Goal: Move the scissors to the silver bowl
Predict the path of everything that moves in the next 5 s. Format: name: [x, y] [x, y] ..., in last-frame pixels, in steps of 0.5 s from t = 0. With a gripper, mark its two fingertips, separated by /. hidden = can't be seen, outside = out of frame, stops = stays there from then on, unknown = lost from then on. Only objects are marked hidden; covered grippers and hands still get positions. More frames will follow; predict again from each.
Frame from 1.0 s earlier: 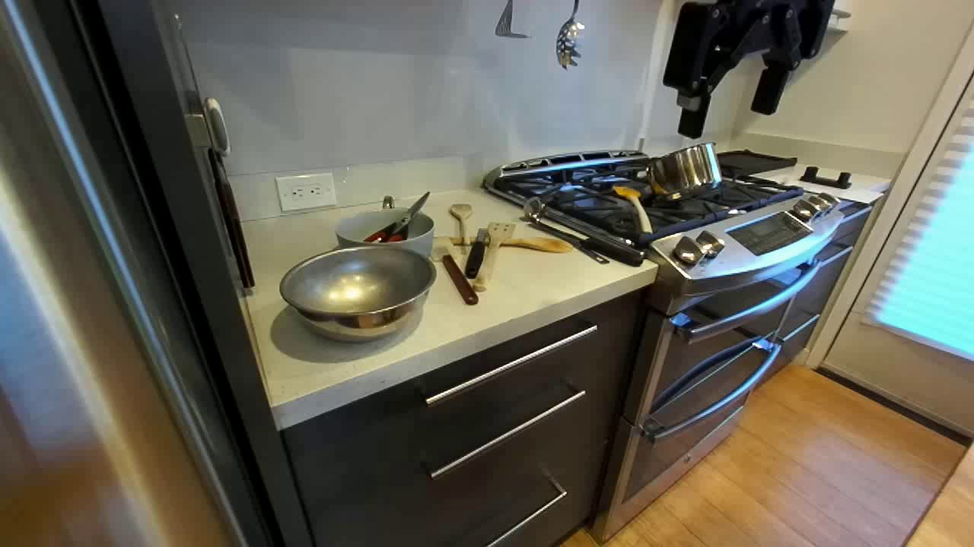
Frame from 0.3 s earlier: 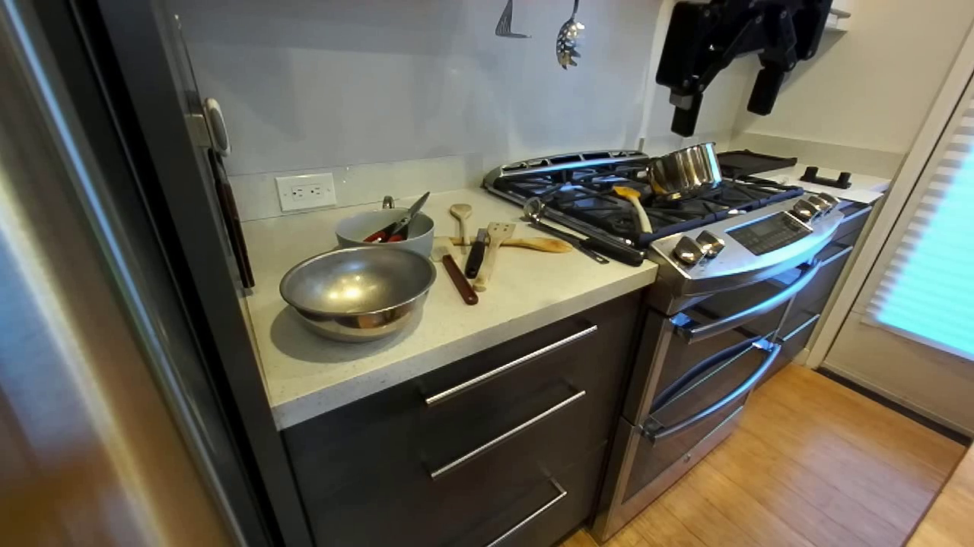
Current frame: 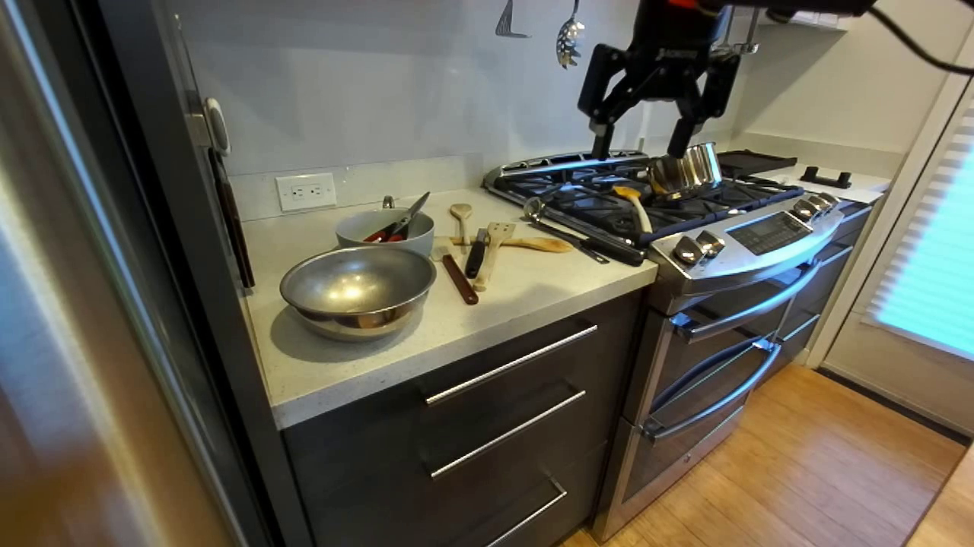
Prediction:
gripper: [672, 155]/[602, 159] [602, 179]/[542, 173] [593, 183]/[535, 176] [579, 179]/[522, 170] [514, 187]/[465, 178] [480, 204]/[435, 194] [474, 207]/[430, 196] [458, 212]/[415, 200] [442, 213]/[411, 203] [430, 210]/[423, 208] [428, 201]/[415, 197]

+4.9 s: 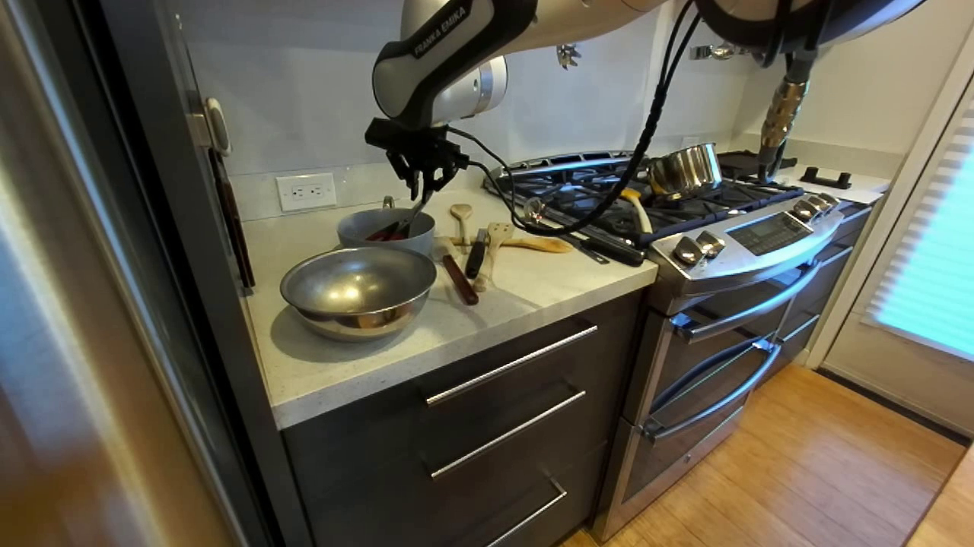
red-handled scissors: [394, 229] [394, 229] [394, 229] [394, 228] [385, 213] [377, 198] [335, 179] [324, 196] [361, 212] [366, 244] [363, 270]
gripper: [425, 201]/[415, 198] [455, 201]/[424, 191] [454, 206]/[418, 189] [444, 215]/[418, 198] [427, 196]/[420, 191] [428, 171]/[424, 167] [389, 140]/[384, 136] [363, 149]/[357, 145] [391, 156]/[385, 152] [381, 172]/[373, 169] [384, 211]/[367, 205]

